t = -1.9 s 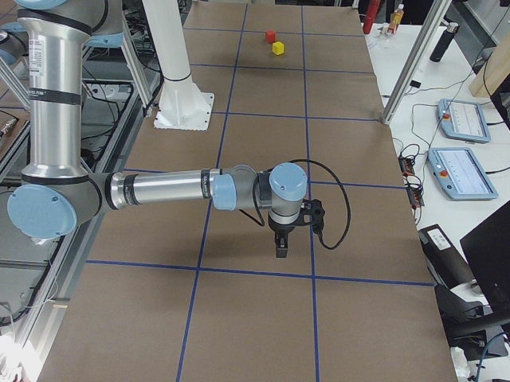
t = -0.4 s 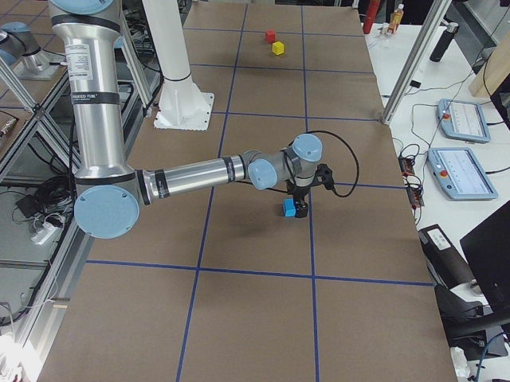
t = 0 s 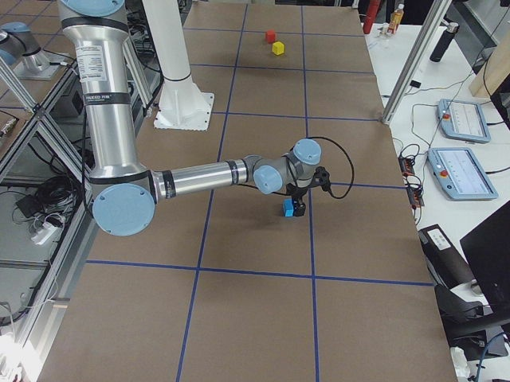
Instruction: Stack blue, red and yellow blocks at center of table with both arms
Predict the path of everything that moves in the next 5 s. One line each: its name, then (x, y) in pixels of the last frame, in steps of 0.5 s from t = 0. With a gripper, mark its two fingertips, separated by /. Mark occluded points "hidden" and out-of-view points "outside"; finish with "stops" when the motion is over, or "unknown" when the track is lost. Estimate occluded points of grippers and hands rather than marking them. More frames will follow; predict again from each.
blue block: (290, 208) (290, 208) (290, 208) (290, 208) (289, 183) (287, 147) (286, 117) (285, 116) stops
robot's left gripper: outside outside outside outside outside outside outside outside outside outside outside/(275, 1)
robot's right gripper: (289, 194)/(295, 214) (290, 191)/(296, 210) (288, 196)/(295, 215) (288, 201)/(293, 215) (301, 179)/(304, 190) (293, 135)/(294, 144) (285, 113)/(285, 120) (286, 108)/(285, 115) (284, 106)/(284, 114) (290, 96)/(289, 109) (304, 97)/(303, 112)

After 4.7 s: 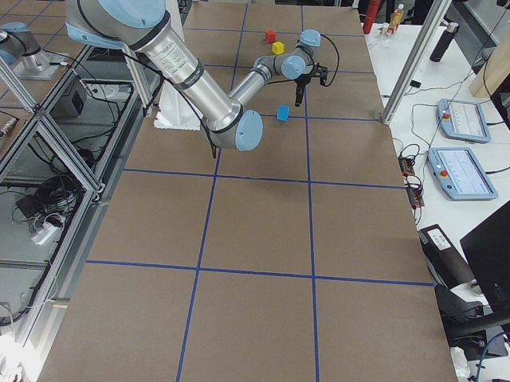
red block: (270, 37) (270, 37) (270, 37) (270, 37) (269, 37) (269, 37) (268, 37) (274, 34) (281, 31) (288, 28) (287, 50)
robot's left gripper: outside (272, 2)/(274, 9) (271, 17)/(273, 24) (272, 29)/(274, 36) (271, 31)/(273, 38) (270, 31)/(272, 38) (268, 34)/(269, 38) (267, 22)/(267, 27) (281, 6)/(280, 12) (291, 19)/(290, 25) (286, 50)/(284, 56)
robot's right gripper: (298, 93)/(296, 106) (306, 103)/(306, 119) (307, 108)/(308, 124) (307, 108)/(308, 125) (307, 109)/(307, 125) (307, 110)/(307, 126) (306, 111)/(306, 127) (306, 112)/(306, 128) (309, 118)/(311, 135) (315, 153)/(320, 171) (307, 200)/(310, 223)

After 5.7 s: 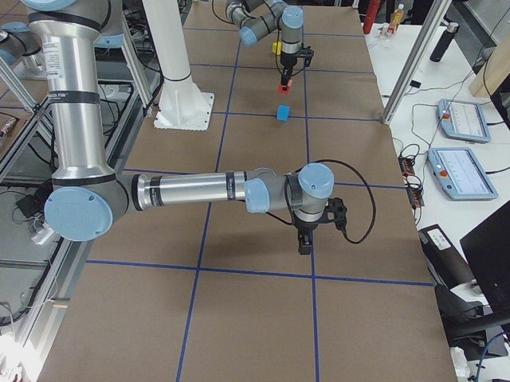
red block: (284, 87) (285, 95) (285, 100) (285, 102) stops
robot's left gripper: (287, 84)/(285, 90) (287, 94)/(285, 100) (288, 96)/(285, 102) (288, 97)/(286, 104) (287, 99)/(285, 106) (287, 100)/(285, 107) (289, 98)/(286, 107) (293, 91)/(289, 101) (297, 53)/(292, 64) (291, 31)/(282, 40) (283, 33)/(274, 40)

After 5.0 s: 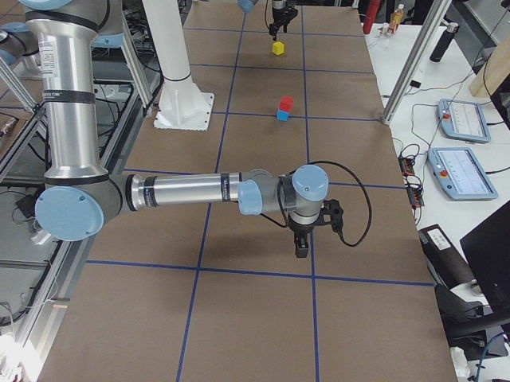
yellow block: (278, 48) (278, 48) (278, 48) (278, 48) (278, 48) (278, 48) (278, 48) (276, 48) (275, 48) (277, 58) (280, 74)
robot's left gripper: (284, 33)/(274, 40) (282, 36)/(273, 43) (282, 37)/(273, 45) (283, 39)/(274, 47) (283, 41)/(275, 48) (282, 44)/(274, 51) (280, 46)/(275, 50) (276, 40)/(271, 44) (278, 38)/(274, 43) (277, 62)/(274, 67) (282, 79)/(279, 85)

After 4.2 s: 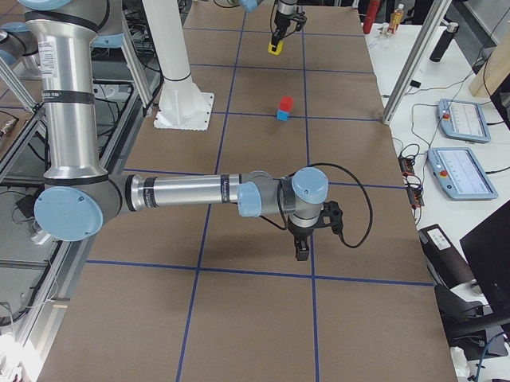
yellow block: (275, 48) (278, 63) (281, 79) (284, 88) (285, 91) (287, 94) stops
robot's left gripper: (278, 45)/(273, 49) (279, 69)/(276, 74) (282, 82)/(279, 88) (287, 88)/(284, 94) (289, 91)/(286, 96) (289, 92)/(286, 98) (289, 93)/(286, 98) (289, 93)/(284, 100) (290, 90)/(284, 100) (293, 61)/(288, 71) (290, 26)/(285, 35)

